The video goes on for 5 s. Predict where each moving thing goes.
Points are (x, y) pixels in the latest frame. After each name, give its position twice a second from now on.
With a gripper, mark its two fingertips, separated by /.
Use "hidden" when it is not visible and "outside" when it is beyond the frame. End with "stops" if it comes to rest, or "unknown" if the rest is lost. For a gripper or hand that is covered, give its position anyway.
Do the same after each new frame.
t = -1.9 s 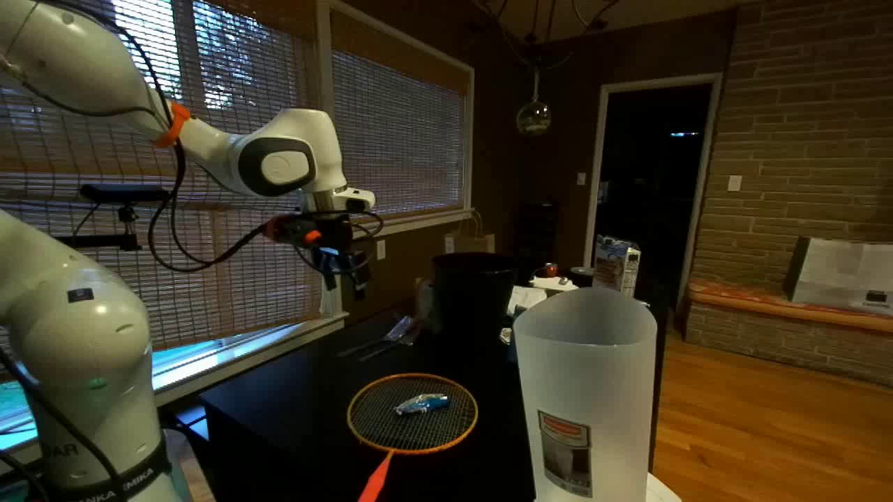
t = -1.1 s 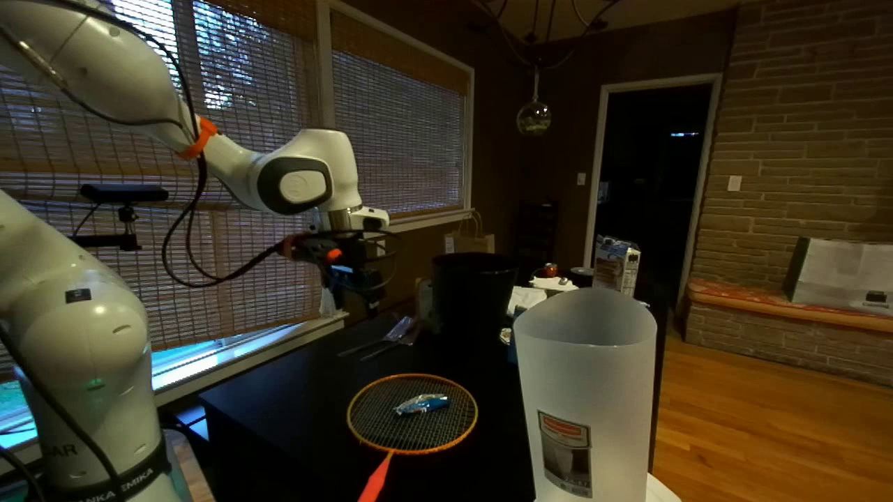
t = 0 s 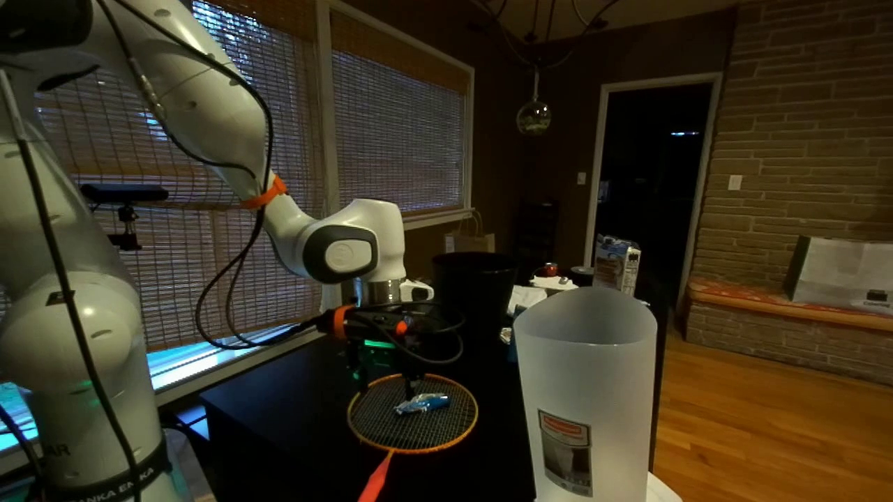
gripper: (410, 398)/(368, 392) (411, 400)/(368, 394) (412, 427)/(370, 417) (407, 450)/(367, 436) (406, 457)/(368, 440) (404, 457)/(364, 442) (404, 463)/(367, 452) (396, 466)/(370, 459) (385, 468)/(374, 465) (386, 471)/(367, 466) (385, 465)/(355, 457)

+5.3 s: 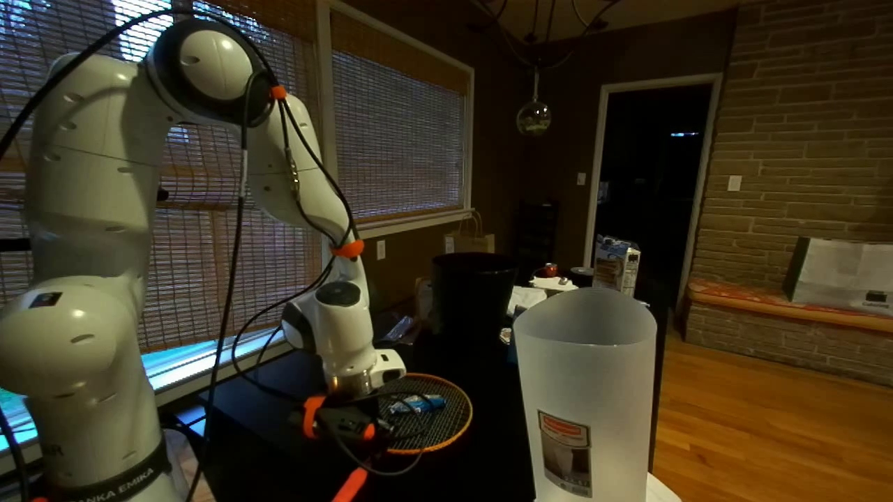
blue snack wrapper: (417, 403) (415, 403) (419, 402) (419, 403) (419, 397) (421, 393) (423, 390) (425, 387) (424, 393) (422, 399) (421, 402)
gripper: (378, 464)/(360, 459) (369, 461)/(363, 459) (373, 460)/(367, 458) (372, 461)/(365, 460) (374, 450)/(368, 448) (379, 436)/(373, 434) (378, 437)/(373, 435) (384, 428)/(378, 426) (379, 447)/(373, 445) (374, 457)/(368, 455) (382, 458)/(359, 451)

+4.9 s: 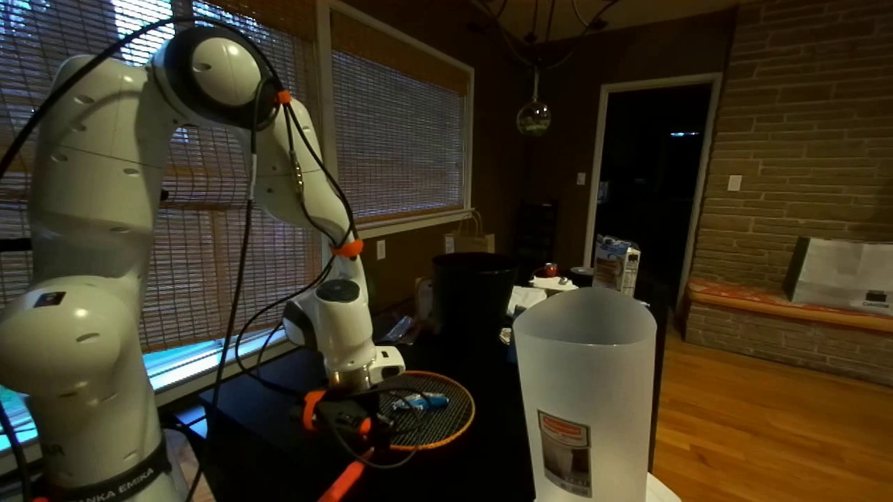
orange badminton racket: (402, 420) (400, 420) (400, 417) (402, 413) (408, 411) (410, 420) (412, 425) (412, 425) (413, 425) (417, 425) (421, 425)
blue snack wrapper: (421, 402) (420, 402) (423, 398) (428, 393) (435, 392) (432, 402) (431, 407) (431, 407) (432, 407) (435, 407) (439, 406)
gripper: (380, 459)/(361, 452) (379, 457)/(361, 451) (375, 450)/(370, 448) (384, 435)/(379, 433) (390, 430)/(385, 428) (381, 454)/(376, 452) (382, 459)/(376, 457) (392, 469)/(368, 459) (392, 475)/(364, 462) (389, 475)/(380, 471) (389, 474)/(381, 470)

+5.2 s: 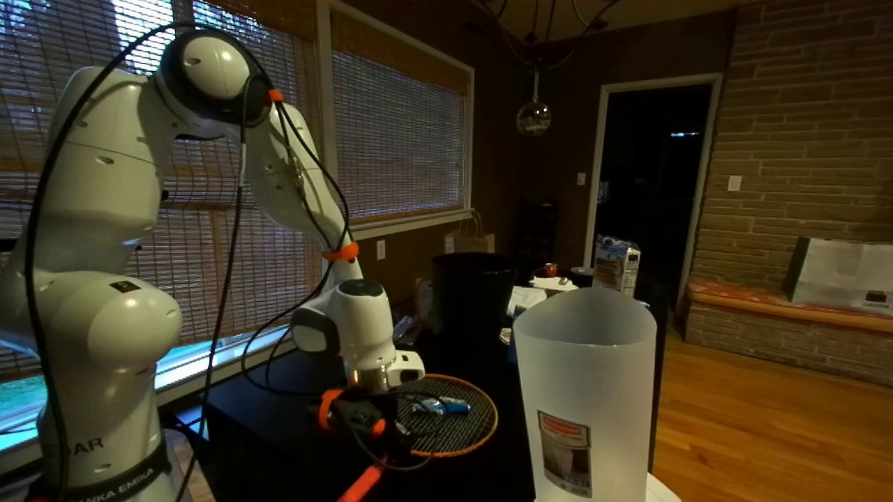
gripper: (392, 469)/(383, 466) (394, 460)/(385, 457) (390, 458)/(382, 454) (389, 457)/(381, 454) (383, 463)/(375, 460) (387, 464)/(366, 457) (390, 460)/(367, 452) (382, 456)/(377, 454) (388, 457)/(368, 450) (381, 455)/(376, 453) (383, 448)/(383, 448)

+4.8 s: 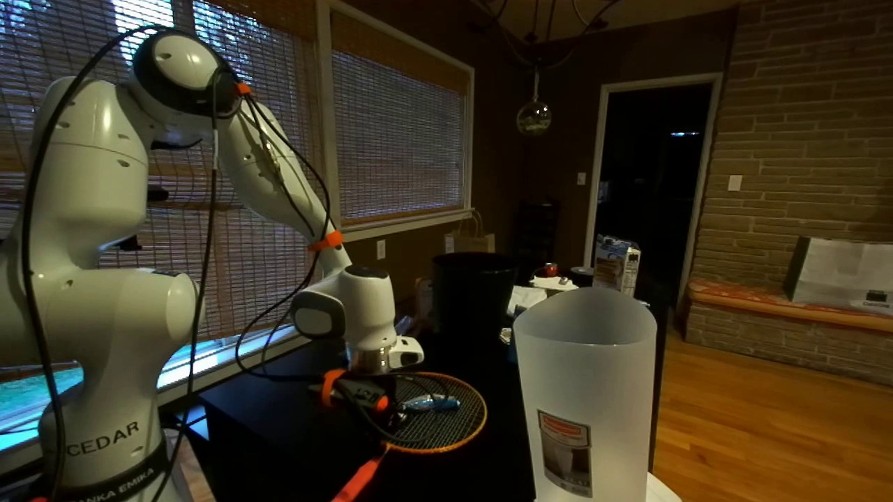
gripper: (382, 451)/(382, 451) (388, 449)/(378, 445) (395, 450)/(366, 440) (396, 450)/(361, 437) (393, 456)/(361, 443) (391, 460)/(358, 446) (384, 461)/(361, 450) (378, 458)/(372, 455) (385, 460)/(362, 449) (381, 456)/(374, 453) (383, 452)/(378, 450)

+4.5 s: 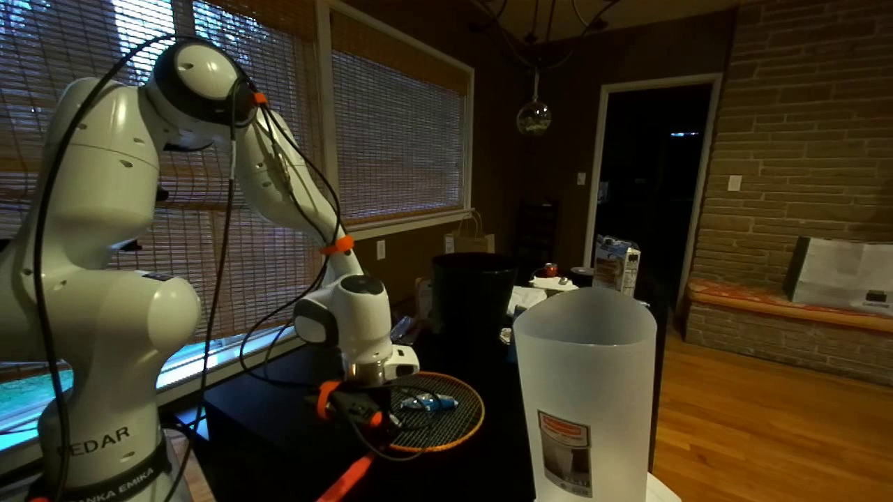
orange badminton racket: (410, 421) (410, 417) (410, 413) (410, 410) (413, 409) (419, 400) (426, 382) (430, 361) (423, 326) (418, 313) (418, 308)
blue snack wrapper: (430, 402) (432, 396) (434, 391) (435, 388) (438, 388) (443, 378) (448, 362) (450, 342) (443, 308) (438, 295) (439, 290)
gripper: (381, 456)/(373, 453) (383, 452)/(377, 450) (392, 439)/(386, 437) (392, 432)/(387, 430) (397, 429)/(391, 428) (404, 429)/(398, 427) (408, 412)/(402, 410) (415, 373)/(409, 371) (402, 329)/(397, 328) (394, 321)/(388, 320) (395, 320)/(389, 319)

